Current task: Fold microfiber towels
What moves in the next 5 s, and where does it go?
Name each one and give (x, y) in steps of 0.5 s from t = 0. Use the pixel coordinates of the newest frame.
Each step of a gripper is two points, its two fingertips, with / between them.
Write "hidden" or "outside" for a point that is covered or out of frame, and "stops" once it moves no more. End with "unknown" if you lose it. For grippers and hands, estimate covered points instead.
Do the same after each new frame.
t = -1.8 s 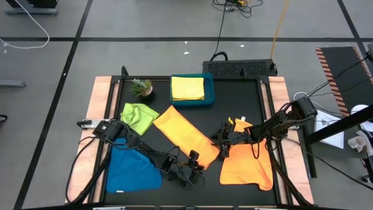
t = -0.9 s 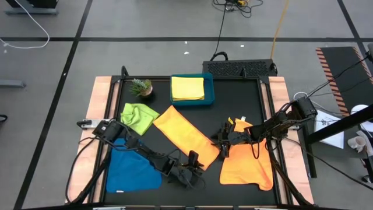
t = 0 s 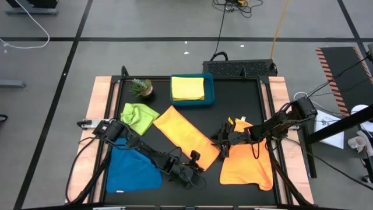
orange microfiber towel: (186, 138) (185, 140) (183, 141) (183, 141) (183, 140) (182, 140) (182, 139) stops
left gripper: (204, 169)/(203, 172) (198, 171)/(197, 173) (194, 171)/(193, 173) (195, 168)/(193, 171) (195, 165)/(194, 168) (195, 162)/(194, 168) (193, 161)/(195, 169) (190, 161)/(194, 167) (190, 159)/(194, 167) (190, 160)/(192, 167) (189, 163)/(188, 165)
right gripper: (210, 137)/(211, 144) (208, 149)/(211, 157) (207, 160)/(211, 168) (206, 161)/(209, 168) (205, 162)/(208, 169) (205, 163)/(207, 167) (205, 160)/(207, 162) (202, 152)/(203, 154) (200, 149)/(202, 151) stops

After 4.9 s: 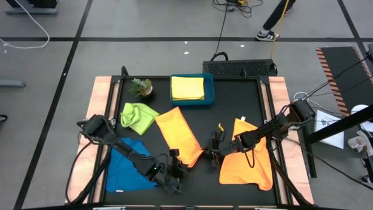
orange microfiber towel: (179, 137) (185, 137) (192, 130) (197, 118) (195, 116) (186, 139) (185, 154) (184, 156) (184, 152) (184, 149) (184, 147)
left gripper: (188, 164)/(188, 167) (193, 158)/(192, 160) (190, 132)/(189, 134) (186, 104)/(185, 106) (182, 104)/(180, 107) (175, 146)/(174, 148) (180, 176)/(179, 177) (176, 177)/(175, 178) (176, 160)/(175, 162) (175, 144)/(174, 146) (173, 138)/(173, 141)
right gripper: (201, 149)/(203, 151) (210, 151)/(212, 152) (214, 133)/(215, 135) (214, 110)/(215, 112) (210, 109)/(211, 111) (205, 145)/(206, 147) (202, 174)/(203, 176) (198, 167)/(199, 169) (196, 152)/(197, 154) (194, 139)/(195, 141) (192, 137)/(193, 139)

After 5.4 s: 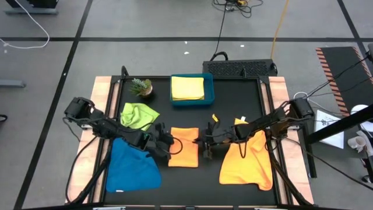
left gripper: (174, 139)/(174, 142) (177, 131)/(177, 133) (177, 127)/(176, 132) (176, 127)/(175, 135) (179, 134)/(179, 139) (180, 139)/(180, 145) (179, 144)/(178, 150) (177, 149)/(176, 155) (175, 151)/(175, 156) (181, 152)/(182, 156) (181, 152)/(183, 157)
right gripper: (193, 140)/(194, 142) (196, 131)/(196, 133) (195, 128)/(196, 132) (195, 128)/(194, 134) (193, 133)/(193, 138) (193, 132)/(193, 137) (193, 129)/(193, 135) (194, 126)/(193, 132) (194, 139)/(194, 145) (194, 141)/(195, 147) (195, 142)/(196, 147)

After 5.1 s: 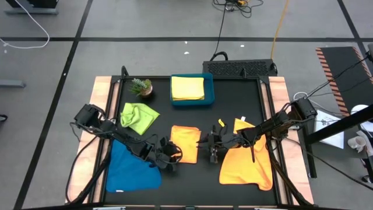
right gripper: (196, 142)/(196, 147) (198, 146)/(198, 150) (199, 151)/(201, 156) (200, 156)/(203, 162) (194, 159)/(197, 167) (192, 158)/(193, 166) (191, 157)/(192, 163) (191, 157)/(192, 161) (190, 155)/(191, 159) stops

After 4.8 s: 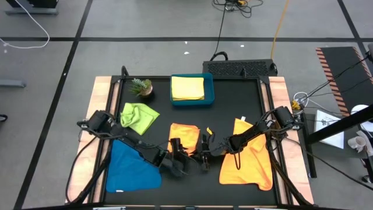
orange microfiber towel: (183, 140) (183, 141) (183, 144) (183, 145) (183, 145) (183, 146) (185, 147) (185, 145) (185, 131) (187, 112) (190, 93)
left gripper: (188, 148)/(188, 155) (185, 151)/(188, 156) (184, 152)/(187, 156) (183, 152)/(186, 156) (182, 152)/(186, 156) (182, 151)/(186, 155) (180, 150)/(185, 154) (178, 148)/(183, 150) (174, 130)/(177, 132) (174, 107)/(175, 109) (177, 86)/(178, 88)
right gripper: (190, 153)/(190, 157) (190, 154)/(190, 157) (190, 154)/(192, 159) (195, 145)/(195, 155) (196, 147)/(199, 157) (193, 145)/(195, 156) (192, 146)/(196, 154) (194, 143)/(197, 149) (200, 128)/(202, 130) (205, 106)/(206, 108) (207, 88)/(208, 90)

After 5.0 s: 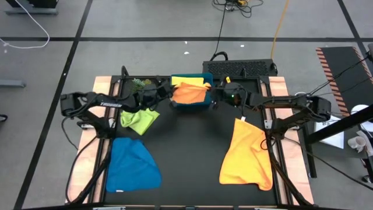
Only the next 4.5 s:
orange microfiber towel: (190, 93) (190, 93) (190, 93) (189, 92) (186, 89) (184, 87) stops
left gripper: (177, 86)/(178, 88) (177, 87)/(178, 89) (177, 88)/(179, 90) (176, 87)/(177, 90) (174, 85)/(174, 88) (173, 83)/(171, 87) (174, 83)/(172, 88) (175, 81)/(172, 87) (174, 79)/(172, 85) (176, 77)/(173, 83)
right gripper: (207, 88)/(208, 90) (206, 89)/(207, 92) (205, 91)/(206, 94) (205, 89)/(205, 93) (204, 84)/(205, 89) (204, 80)/(205, 86) (207, 79)/(207, 88) (202, 84)/(206, 90) (202, 85)/(205, 91) (200, 83)/(200, 89)

